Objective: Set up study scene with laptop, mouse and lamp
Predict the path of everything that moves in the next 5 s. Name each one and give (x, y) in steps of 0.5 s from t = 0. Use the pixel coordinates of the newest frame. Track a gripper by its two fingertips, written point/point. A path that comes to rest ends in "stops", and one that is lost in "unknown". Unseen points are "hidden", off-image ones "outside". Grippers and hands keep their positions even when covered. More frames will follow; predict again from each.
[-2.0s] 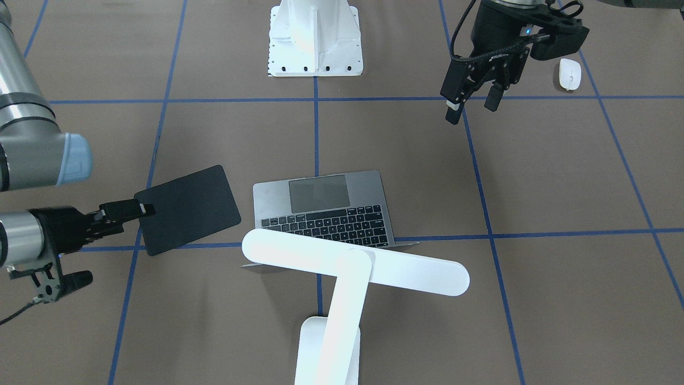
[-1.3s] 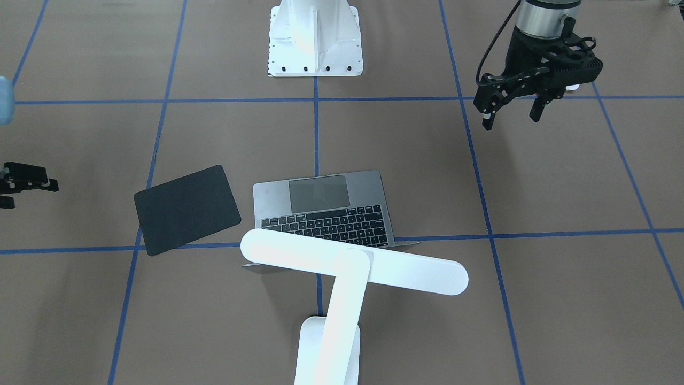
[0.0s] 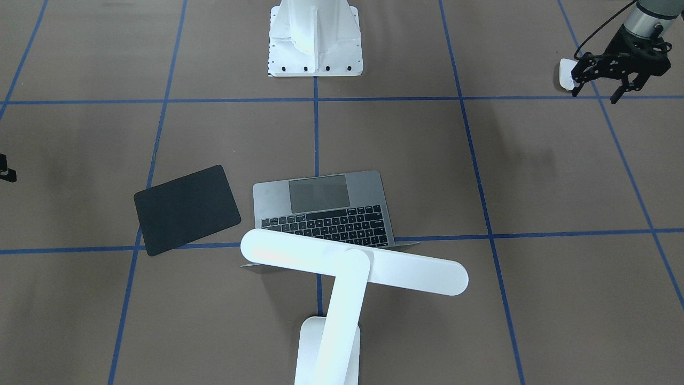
robot's left gripper: (619, 98)/(583, 91) (600, 92)/(568, 83) (590, 87)/(560, 77) (589, 85)/(559, 74) (587, 82)/(558, 72) (585, 80)/(556, 69) (584, 78)/(558, 69) (581, 76)/(557, 68) stops

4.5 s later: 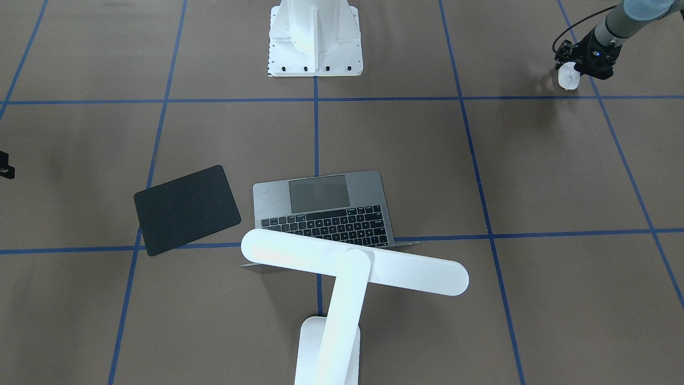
white computer mouse: (569, 74) (564, 74) (560, 74) (539, 77) (502, 85) (464, 92) (402, 111) (330, 135) (258, 159) (224, 175) (211, 185)
robot's left gripper: (578, 75)/(558, 68) (576, 75)/(556, 67) (573, 74)/(554, 67) (556, 72)/(538, 64) (519, 76)/(502, 67) (475, 91)/(458, 81) (408, 102)/(388, 92) (338, 123)/(314, 116) (270, 152)/(244, 148) (229, 169)/(202, 166) (211, 183)/(184, 181)

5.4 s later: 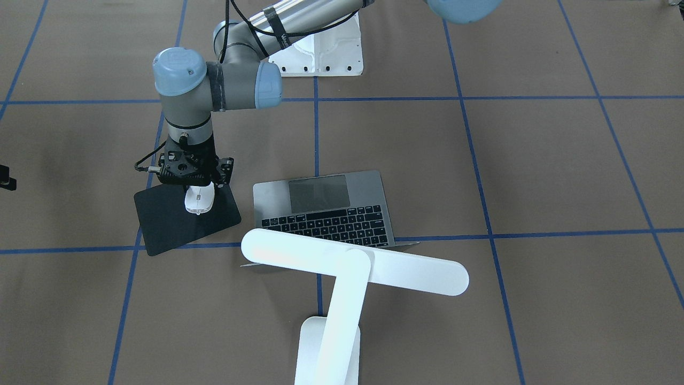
robot's left gripper: (215, 191)/(189, 189) (216, 191)/(190, 189) (220, 189)/(189, 187) (216, 191)/(183, 188) (243, 196)/(206, 193) (329, 204)/(293, 199) (472, 221)/(438, 210) (617, 227)/(577, 213) (678, 223)/(635, 210) outside/(662, 209) outside/(665, 179)
robot's right gripper: (8, 184)/outside (8, 186)/outside (8, 189)/outside (7, 189)/outside (7, 190)/outside (2, 192)/outside outside outside outside outside outside

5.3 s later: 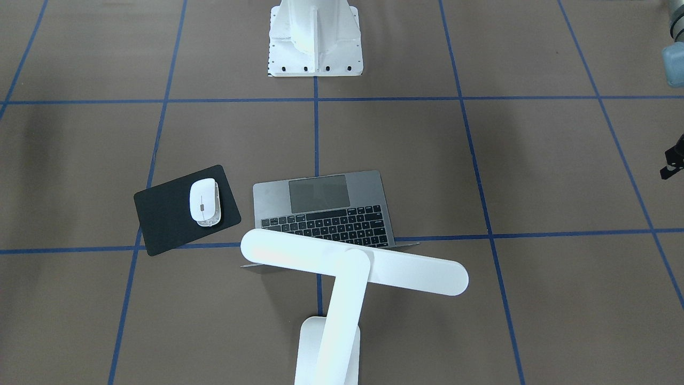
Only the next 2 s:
robot's left gripper: outside/(664, 174) outside/(660, 164) outside/(662, 157) stops

